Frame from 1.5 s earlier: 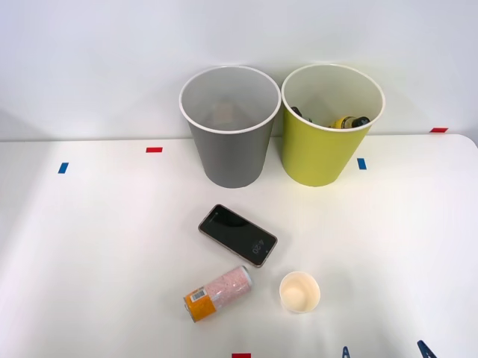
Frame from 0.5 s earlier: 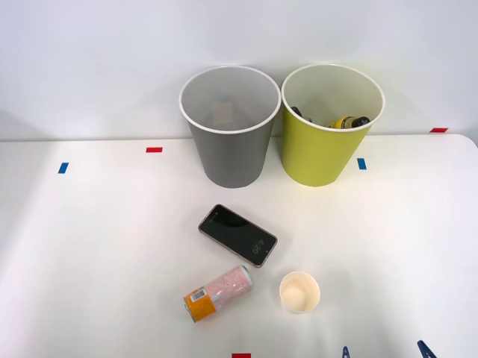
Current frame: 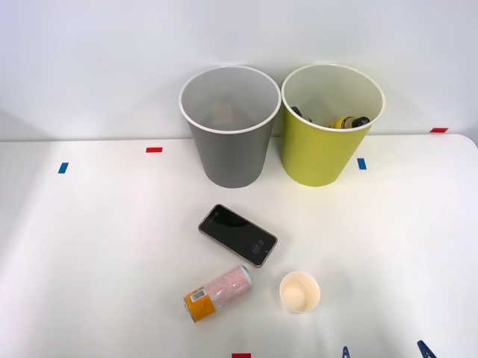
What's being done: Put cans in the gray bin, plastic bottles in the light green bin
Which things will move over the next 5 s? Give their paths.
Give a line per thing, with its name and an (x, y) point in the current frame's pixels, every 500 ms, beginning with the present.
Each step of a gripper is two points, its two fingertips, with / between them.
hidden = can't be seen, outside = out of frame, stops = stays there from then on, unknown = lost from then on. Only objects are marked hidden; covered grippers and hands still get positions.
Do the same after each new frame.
gripper with blue fingers: (345, 347)/(419, 342) (345, 347)/(419, 342) (345, 347)/(419, 342) (344, 346)/(418, 341) (332, 337)/(404, 325) (317, 310)/(379, 284) (305, 288)/(354, 248) (303, 287)/(336, 237) (302, 286)/(317, 225) (296, 293)/(288, 225) (293, 310)/(262, 249)

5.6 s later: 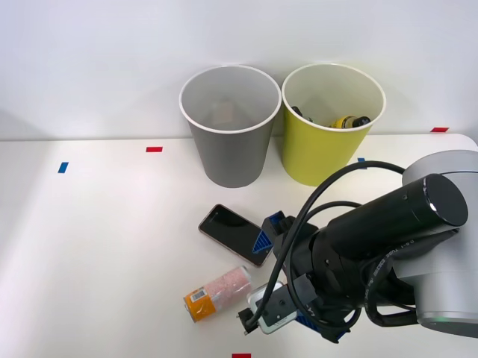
orange and pink can: (218, 294) (218, 294) (218, 294) (218, 294) (218, 294) (218, 294) (218, 294) (218, 294) (210, 292) (196, 287) (176, 266)
gripper with blue fingers: (288, 314)/(253, 253) (275, 320)/(242, 262) (252, 321)/(220, 266) (236, 324)/(207, 270) (228, 327)/(201, 273) (222, 327)/(195, 275) (215, 321)/(188, 270) (214, 318)/(187, 266) (207, 313)/(184, 269) (190, 305)/(174, 275) (165, 279)/(159, 257)

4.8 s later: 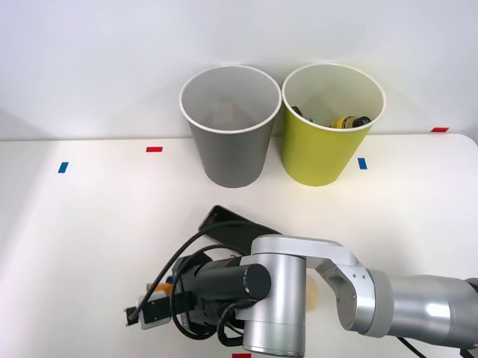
orange and pink can: (187, 285) (158, 239) (170, 177) (187, 116) (208, 58) (207, 49) (220, 104) (220, 138) hidden hidden hidden
gripper with blue fingers: (179, 300)/(168, 279) (143, 248)/(146, 223) (151, 180)/(168, 157) (167, 113)/(191, 94) (190, 49)/(213, 37) (191, 36)/(212, 24) (192, 36)/(229, 15) (207, 48)/(254, 15) (254, 78)/(300, 48) (312, 120)/(357, 102) (361, 163)/(406, 160)

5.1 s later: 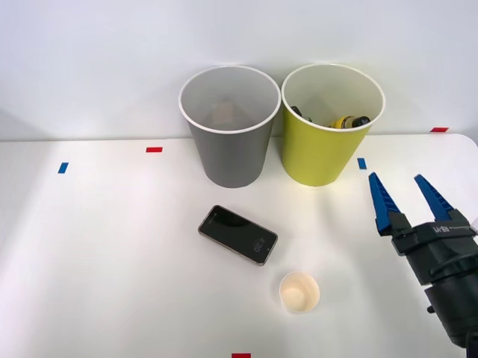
gripper with blue fingers: (372, 174)/(417, 176) (389, 198)/(440, 205) (384, 196)/(436, 207) (380, 195)/(434, 205) (381, 208)/(430, 216) (368, 260)/(423, 259) (356, 311)/(415, 303) (346, 353)/(409, 338) stops

